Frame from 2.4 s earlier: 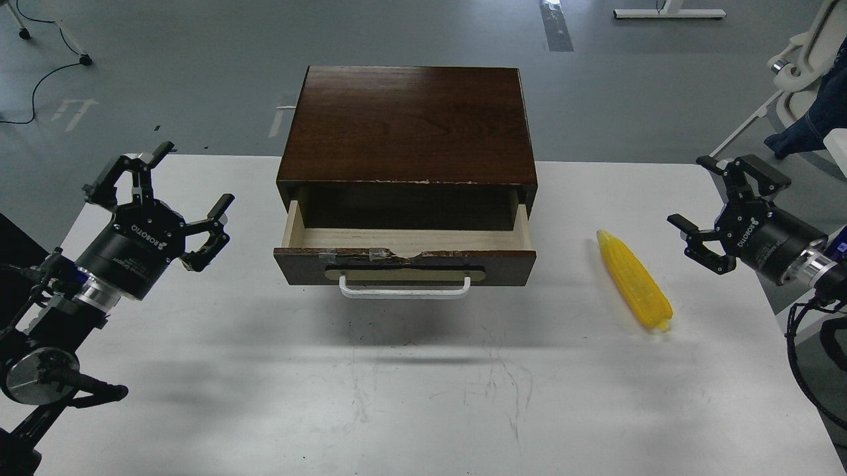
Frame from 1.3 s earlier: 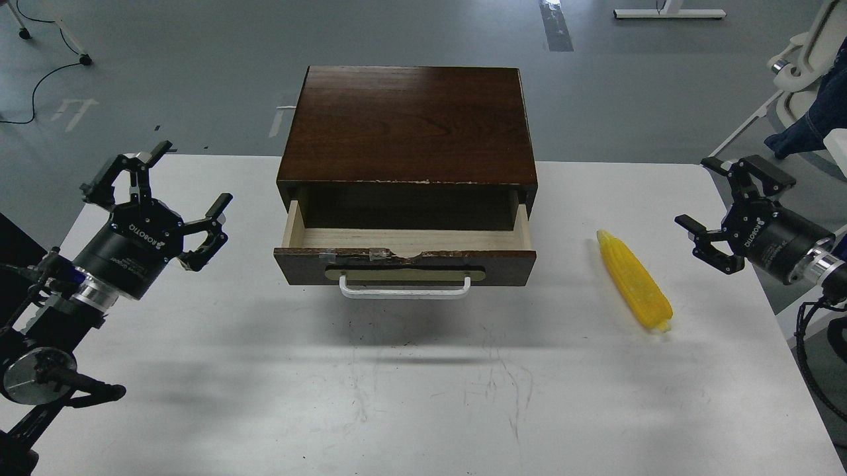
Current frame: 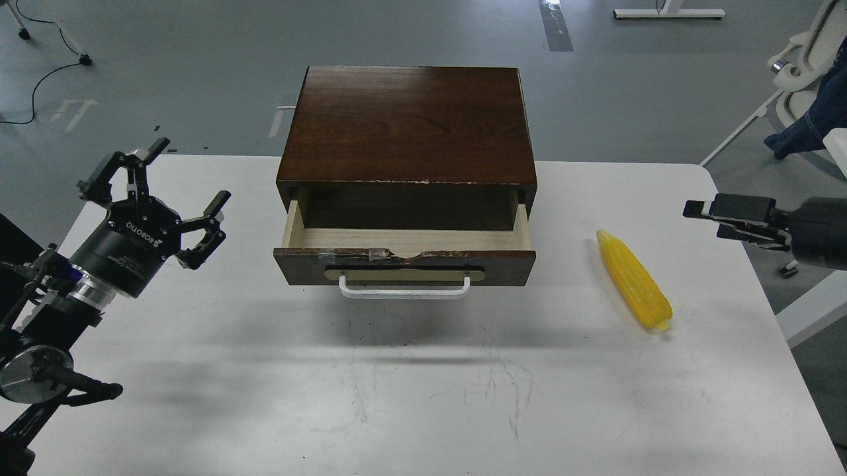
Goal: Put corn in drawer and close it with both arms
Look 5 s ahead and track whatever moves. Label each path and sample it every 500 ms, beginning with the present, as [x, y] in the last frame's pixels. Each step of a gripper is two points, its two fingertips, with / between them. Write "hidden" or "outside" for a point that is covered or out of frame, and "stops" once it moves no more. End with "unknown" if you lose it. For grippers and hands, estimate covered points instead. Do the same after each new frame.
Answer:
yellow corn cob: [635, 280] [636, 280] [636, 280] [637, 280] [615, 167] [517, 140] [421, 169] [418, 206] [424, 228] stops
robot's left gripper: [160, 134]/[219, 182] [160, 132]/[219, 181] [160, 133]/[219, 181] [159, 132]/[219, 181] [160, 130]/[220, 179] [149, 123]/[210, 173] [145, 122]/[207, 172] [141, 119]/[203, 169] [121, 120]/[182, 169] [56, 97]/[128, 142] [81, 24]/[154, 82]
robot's right gripper: [688, 211]/[719, 231] [657, 266]/[698, 266] [624, 282]/[663, 273] [633, 290]/[637, 289] [618, 169]/[623, 168] [469, 129]/[477, 123] [437, 194]/[443, 179] [430, 219]/[447, 163] [449, 156]/[481, 110] [605, 71]/[628, 99] [661, 152]/[665, 193]

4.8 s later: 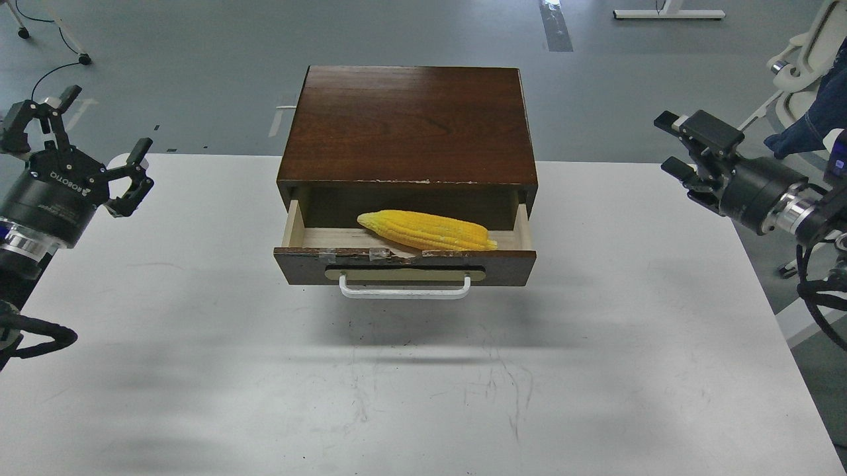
yellow corn cob: [425, 231] [425, 231] [425, 231] [425, 231] [425, 231] [425, 231] [424, 230] [423, 224] [424, 209] [423, 204] hidden
wooden drawer with white handle: [405, 241] [405, 241] [405, 241] [405, 241] [405, 241] [405, 241] [404, 238] [404, 232] [404, 217] [404, 205] [406, 192]
robot's left gripper: [69, 69]/[139, 120] [263, 50]/[299, 91] [486, 259]/[457, 217] [506, 369]/[506, 369] [469, 342]/[469, 342] [436, 302]/[436, 302] [429, 297]/[429, 297] [411, 271]/[411, 271] [400, 260]/[400, 260] [386, 248]/[386, 248] [381, 227]/[381, 227]
robot's right gripper: [664, 130]/[668, 172] [656, 170]/[660, 210] [657, 181]/[661, 221] [657, 187]/[662, 226] [657, 188]/[662, 228] [656, 192]/[661, 231] [654, 193]/[659, 232] stops

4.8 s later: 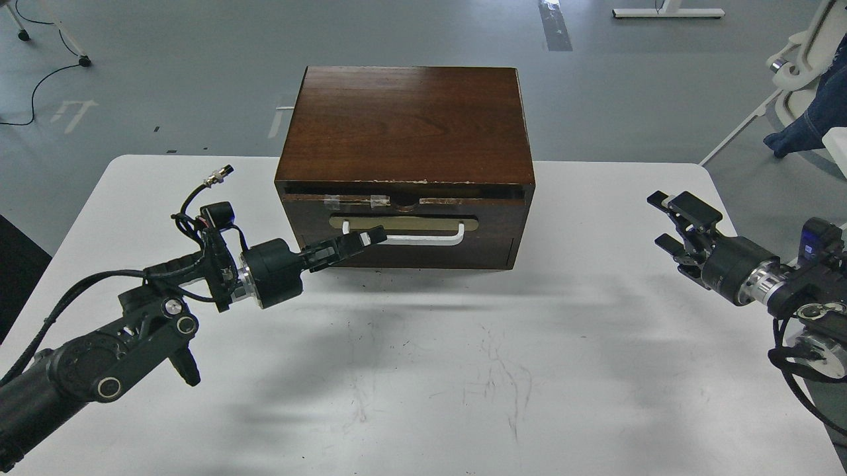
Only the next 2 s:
robot's left gripper: [381, 236]/[381, 236] [387, 218]/[387, 218] [379, 225]/[366, 243] [257, 152]/[285, 203] unknown
robot's right gripper: [655, 197]/[660, 236] [655, 200]/[660, 239] [655, 202]/[660, 242] [688, 160]/[673, 207] unknown

